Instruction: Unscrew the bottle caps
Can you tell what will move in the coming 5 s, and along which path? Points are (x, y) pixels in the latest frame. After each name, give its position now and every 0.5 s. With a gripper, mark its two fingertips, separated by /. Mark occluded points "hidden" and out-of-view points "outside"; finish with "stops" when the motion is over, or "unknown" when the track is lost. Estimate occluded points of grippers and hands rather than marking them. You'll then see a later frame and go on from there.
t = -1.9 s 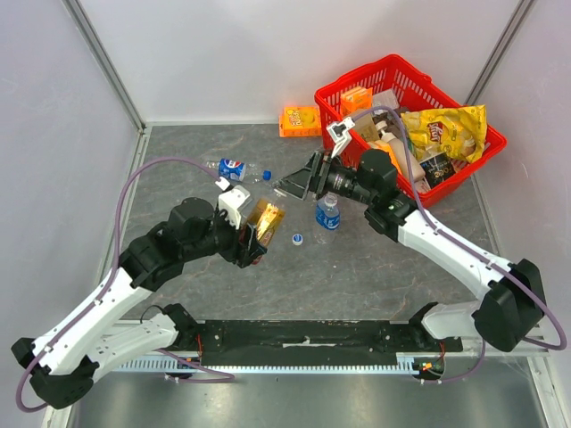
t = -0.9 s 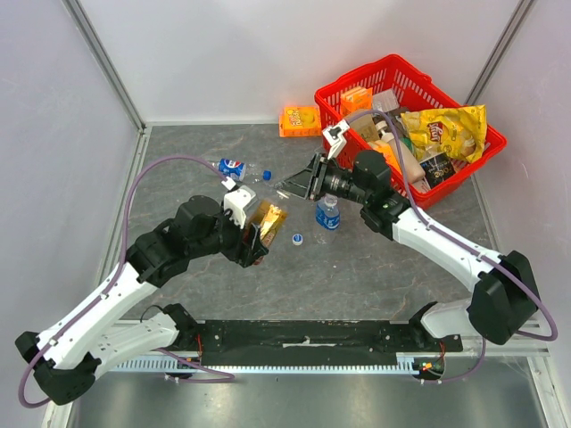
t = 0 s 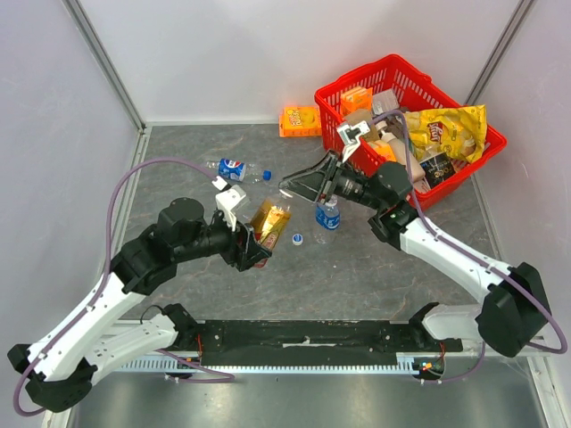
amber iced tea bottle: (270, 227) (280, 237) (285, 250) (278, 239) (271, 227) (263, 215) (259, 214) (259, 215) (260, 215) (262, 219) (269, 229)
yellow bottle cap: (286, 188) (301, 193) (312, 207) (301, 197) (290, 186) (277, 176) (271, 175) hidden hidden (275, 181) (285, 187)
robot's left gripper: (257, 236)/(271, 251) (274, 245)/(281, 263) (282, 258)/(281, 278) (279, 252)/(281, 273) (268, 242)/(277, 260) (246, 225)/(263, 237) (241, 227)/(260, 237) (241, 227)/(261, 238) (243, 228)/(262, 239) (246, 232)/(264, 245) (264, 238)/(274, 256)
robot's right gripper: (280, 184)/(282, 181) (295, 192)/(294, 184) (308, 208)/(304, 198) (314, 213)/(301, 184) (305, 180)/(307, 158) (286, 174)/(297, 168) (274, 175)/(282, 177) (269, 176)/(274, 178) (270, 178)/(271, 178) (274, 181)/(274, 180) (287, 186)/(284, 182)

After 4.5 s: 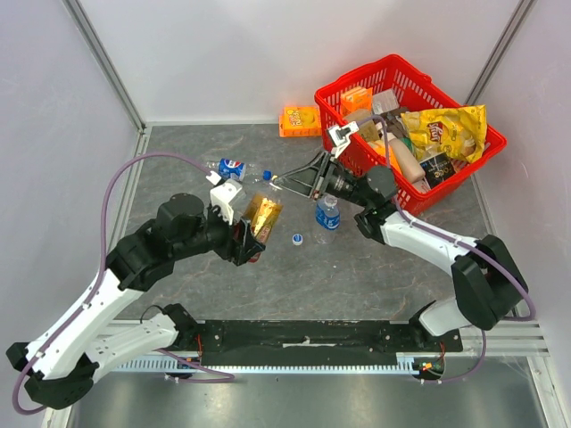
amber iced tea bottle: (262, 219) (270, 230) (278, 240) (282, 249) (278, 258) (267, 237) (255, 210) (249, 200) (245, 195) (245, 199) (244, 203)
yellow bottle cap: (276, 180) (286, 188) (297, 195) (306, 203) (310, 204) (310, 203) (306, 206) (291, 240) (287, 266) hidden hidden
robot's left gripper: (247, 232)/(264, 245) (265, 239)/(275, 257) (283, 255)/(284, 274) (281, 260)/(280, 280) (280, 267)/(273, 291) (262, 248)/(265, 272) (249, 222)/(266, 233) (238, 214)/(259, 221) (239, 210)/(259, 219) (241, 213)/(260, 224) (238, 217)/(257, 227)
robot's right gripper: (274, 180)/(274, 180) (288, 187)/(285, 183) (299, 197)/(294, 191) (303, 206)/(298, 199) (308, 209)/(303, 201) (312, 206)/(308, 197) (301, 208)/(302, 200) (281, 248)/(283, 241) (286, 270)/(290, 264) (285, 275)/(299, 257) (279, 267)/(296, 243)

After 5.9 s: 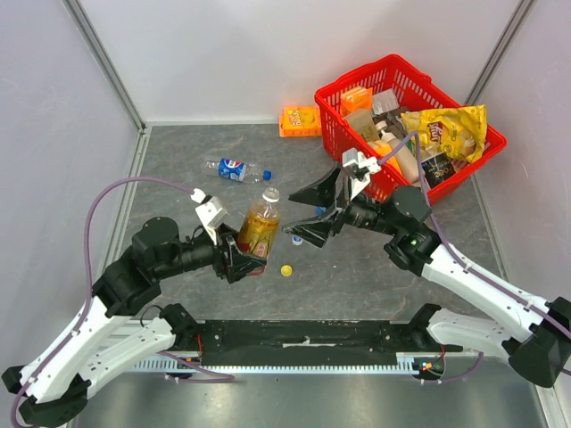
amber iced tea bottle: (259, 232) (266, 235) (267, 237) (270, 240) (280, 234) (284, 224) (281, 216) (275, 215) (274, 221) (279, 223) (279, 223)
robot's left gripper: (255, 241)/(267, 258) (263, 244)/(273, 262) (265, 245)/(274, 263) (264, 243)/(276, 265) (249, 226)/(269, 247) (243, 223)/(265, 243) (246, 225)/(267, 246) stops
robot's right gripper: (284, 226)/(288, 198) (276, 216)/(275, 194) (273, 200)/(273, 199) (274, 206)/(274, 200) (277, 208)/(280, 201) (280, 196)/(285, 190) (274, 199)/(278, 192) (264, 203)/(268, 196) (265, 208)/(268, 200) (263, 214)/(272, 195) (263, 209)/(277, 181)

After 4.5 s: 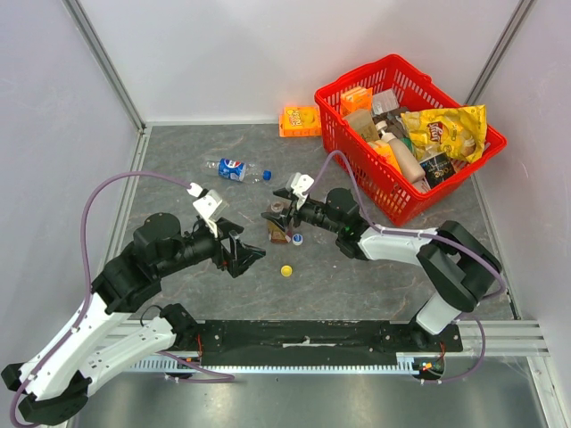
clear Pepsi bottle with blue cap: (237, 170) (237, 170) (237, 170) (237, 170) (237, 170) (237, 170) (237, 175) (235, 181) hidden (235, 182) (253, 220)
robot's left gripper: (246, 229)/(265, 250) (244, 227)/(264, 248) (235, 211)/(261, 228) (225, 171)/(255, 184) (219, 154)/(245, 168) (242, 151)/(259, 170) (245, 169)/(260, 187) (243, 175)/(254, 189) (225, 136)/(241, 152) (243, 160)/(259, 175) (267, 208)/(274, 222)
robot's right gripper: (263, 213)/(273, 193) (263, 207)/(278, 179) (284, 196)/(304, 166) (299, 206)/(320, 177) (305, 206)/(328, 180) (306, 208)/(328, 182) (306, 208)/(329, 183) (307, 207)/(329, 182) (303, 203)/(326, 179) (303, 189)/(324, 165) (291, 204)/(306, 181)

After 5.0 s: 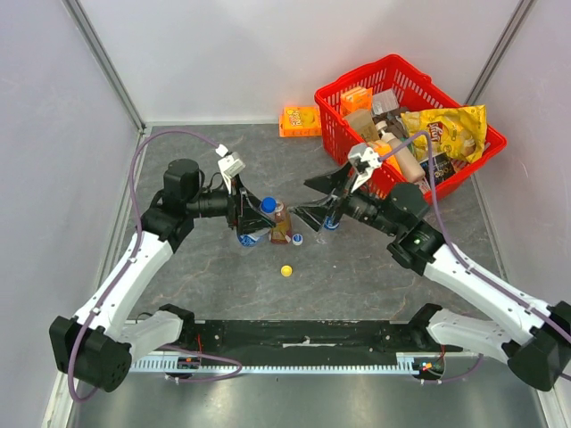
clear Pepsi bottle with blue cap: (255, 224) (256, 225) (256, 226) (256, 226) (255, 228) (266, 224) (276, 219) (273, 213) stops
robot's left gripper: (268, 209)/(275, 222) (269, 210)/(276, 223) (270, 211)/(276, 225) (270, 213)/(276, 226) (269, 215)/(275, 227) (266, 211)/(273, 230) (261, 209)/(271, 229) (259, 211)/(269, 235) (262, 215)/(271, 239) (269, 228)/(273, 242) (262, 228)/(268, 240)
robot's right gripper: (289, 205)/(304, 182) (276, 214)/(284, 191) (266, 213)/(271, 200) (264, 210)/(270, 199) (269, 203)/(269, 202) (277, 199)/(279, 196) (292, 195)/(296, 191) (295, 187)/(299, 183) (294, 189)/(297, 184) (293, 189)/(296, 184) (288, 199)/(301, 180)

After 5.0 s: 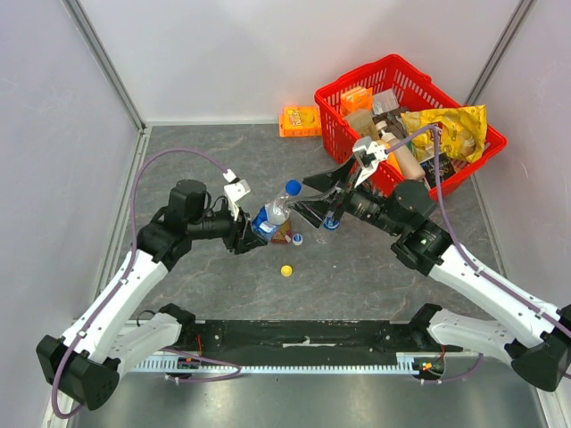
robot's left gripper: (260, 229)/(267, 241) (251, 235)/(261, 246) (250, 234)/(260, 245) (249, 233)/(259, 244) (250, 233)/(260, 244) (250, 232)/(260, 243) (252, 233)/(261, 244) (252, 234)/(261, 245) (252, 236)/(261, 247) (253, 238)/(262, 249) (261, 244)/(268, 255)
robot's right gripper: (289, 199)/(303, 179) (285, 189)/(300, 179) (284, 188)/(290, 186) (280, 190)/(285, 188) (277, 192)/(285, 189) (276, 191)/(285, 187) (281, 191)/(291, 187) (284, 188)/(293, 185) (283, 191)/(289, 189) (283, 192)/(287, 190) (280, 194)/(284, 189)

